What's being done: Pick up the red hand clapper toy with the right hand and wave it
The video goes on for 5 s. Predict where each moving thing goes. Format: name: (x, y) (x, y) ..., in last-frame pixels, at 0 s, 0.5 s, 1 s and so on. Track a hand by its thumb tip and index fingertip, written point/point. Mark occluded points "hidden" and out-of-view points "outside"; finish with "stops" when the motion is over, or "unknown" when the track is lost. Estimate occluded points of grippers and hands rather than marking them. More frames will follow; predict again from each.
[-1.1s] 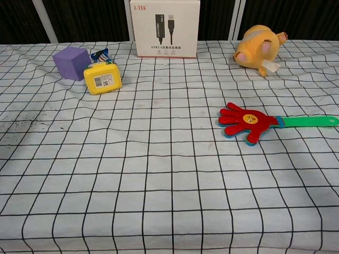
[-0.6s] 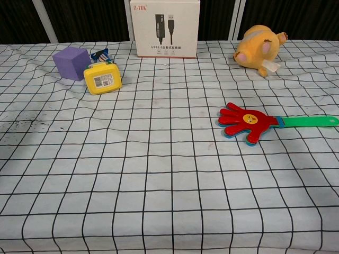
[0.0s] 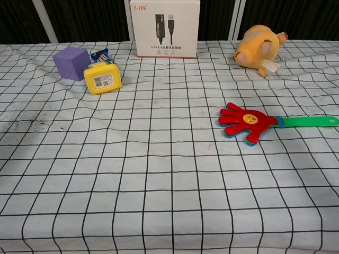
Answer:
red hand clapper toy with green handle: (271, 123) (271, 123) (271, 123) (271, 123) (271, 123) (270, 123) (267, 122) (264, 115) (260, 108) (251, 94) (245, 60)
right robot hand: outside outside (329, 102)/(313, 66) (316, 131)/(304, 107) (291, 132)/(283, 114) (277, 129)/(272, 116) (271, 128)/(268, 114) (269, 120)/(266, 107) (265, 112)/(262, 99) (255, 99)/(254, 86) (248, 69)/(251, 57)

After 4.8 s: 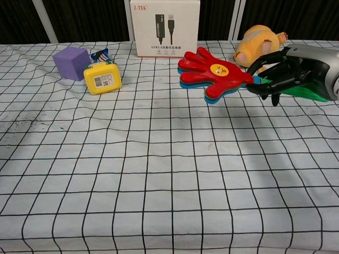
red hand clapper toy with green handle: (244, 78) (246, 35) (248, 40) (263, 62) (268, 3) (269, 34) (298, 79) (265, 11) (262, 40) (267, 116) (265, 120)
right robot hand: (247, 87)/(248, 75) (250, 45)/(254, 34) (253, 52)/(255, 38) (267, 69)/(268, 55) (266, 8)/(270, 0) (272, 43)/(276, 29) (305, 80)/(305, 67) (266, 21)/(270, 7) (266, 50)/(269, 35) (274, 118)/(272, 106) (272, 122)/(270, 110)

